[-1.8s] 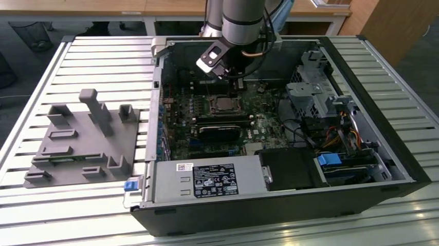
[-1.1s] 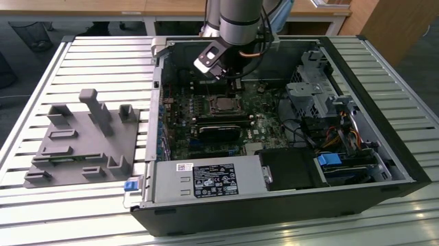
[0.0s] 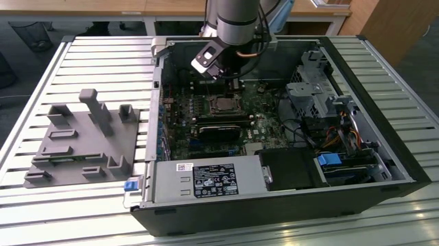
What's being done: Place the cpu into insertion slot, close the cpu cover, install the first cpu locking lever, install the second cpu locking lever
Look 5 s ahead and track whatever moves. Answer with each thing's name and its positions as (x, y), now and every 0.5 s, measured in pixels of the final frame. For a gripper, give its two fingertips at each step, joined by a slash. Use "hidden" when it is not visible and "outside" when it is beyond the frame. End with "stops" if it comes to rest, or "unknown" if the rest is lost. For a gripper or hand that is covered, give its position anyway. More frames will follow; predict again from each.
gripper: (229, 102)/(229, 101) (228, 102)/(228, 102) (228, 102)/(228, 101) (228, 100)/(228, 100) (229, 96)/(229, 96) (229, 92)/(229, 92) stops

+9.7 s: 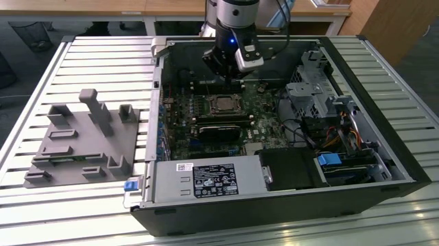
gripper: (228, 92)/(227, 92) (227, 92)/(227, 92) (227, 93)/(227, 93) (227, 93)/(227, 93) (224, 93)/(224, 93) (220, 93)/(220, 93) (217, 93)/(217, 93) (210, 93)/(210, 93) (206, 93)/(205, 93) (204, 91)/(204, 91) (202, 89)/(202, 89)

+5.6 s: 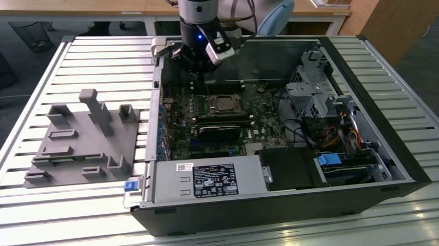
metal cpu locking lever: (208, 89) (208, 89) (208, 89) (210, 88) (216, 89) (219, 90) stops
gripper: (202, 88)/(202, 88) (202, 87)/(202, 87) (203, 87)/(203, 87) (206, 87)/(206, 87) (212, 87)/(212, 87) (218, 87)/(217, 87) (218, 86)/(217, 86) (218, 87)/(218, 87) (219, 88)/(219, 88) (221, 89)/(221, 89) (222, 90)/(222, 90)

